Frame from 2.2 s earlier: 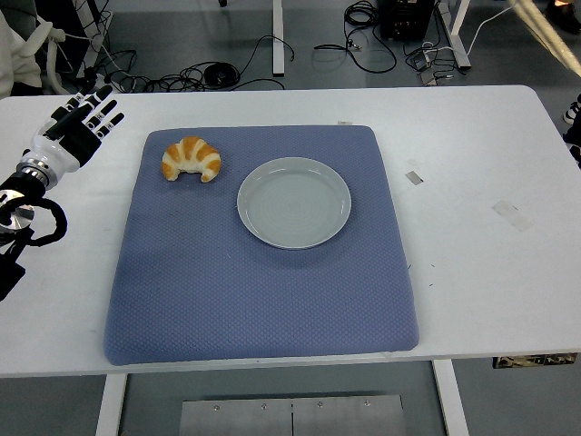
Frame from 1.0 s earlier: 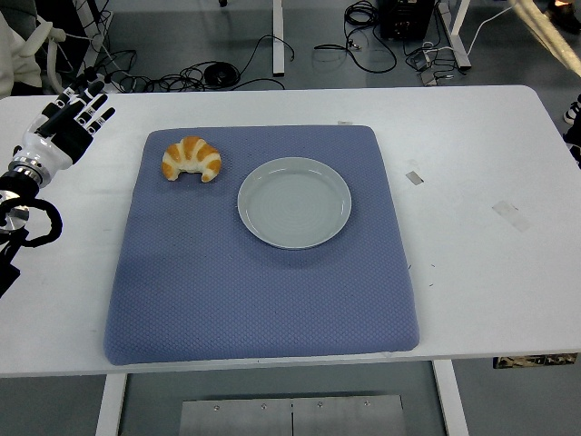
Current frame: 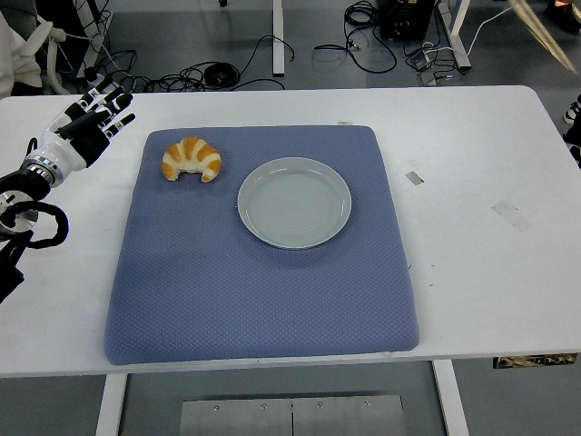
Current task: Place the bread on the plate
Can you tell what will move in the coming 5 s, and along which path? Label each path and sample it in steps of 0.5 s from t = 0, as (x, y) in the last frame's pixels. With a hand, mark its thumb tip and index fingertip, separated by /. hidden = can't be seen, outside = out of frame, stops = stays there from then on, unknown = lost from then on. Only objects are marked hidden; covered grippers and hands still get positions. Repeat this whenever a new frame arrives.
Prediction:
croissant bread: (192, 158) (192, 158) (192, 158) (192, 158) (192, 158) (192, 158) (192, 160) (190, 165) (204, 167) (222, 164) (245, 167)
black and white robot hand: (129, 97)/(111, 79) (158, 113)/(138, 71) (165, 127)/(155, 69) (172, 149)/(174, 91) (172, 165)/(181, 107) (184, 174)/(196, 119) (189, 178)/(202, 132) (186, 172)/(199, 143) (201, 168)/(215, 146) (220, 165)/(234, 144) (243, 168)/(257, 147)

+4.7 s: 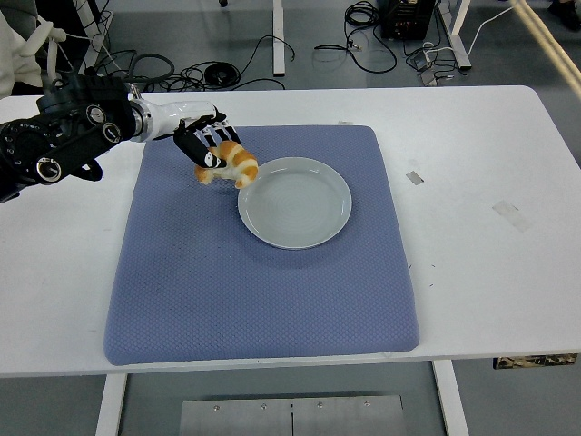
croissant bread: (227, 163) (255, 169) (279, 179) (289, 188) (289, 191) stops
black and white robot hand: (225, 164)/(240, 144) (253, 170)/(267, 149) (277, 180)/(290, 157) (287, 189)/(301, 166) (287, 192)/(302, 167) (288, 198)/(304, 160) (290, 180)/(300, 123) (262, 136)/(253, 86) (218, 101)/(199, 63) (180, 77)/(164, 48) (158, 76)/(140, 49)

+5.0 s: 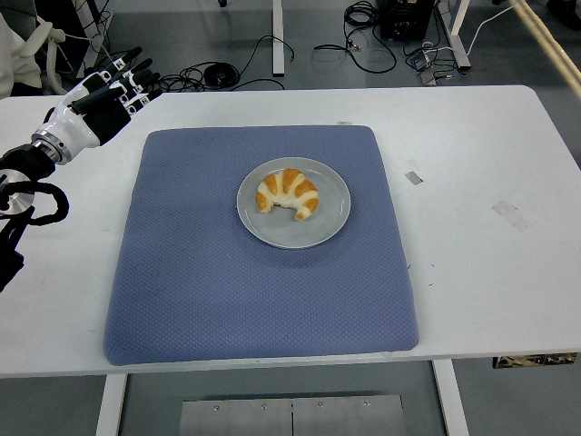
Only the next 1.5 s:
black and white robot hand: (158, 75)/(141, 49) (151, 77)/(135, 51) (142, 70)/(132, 47) (137, 71)/(127, 48)

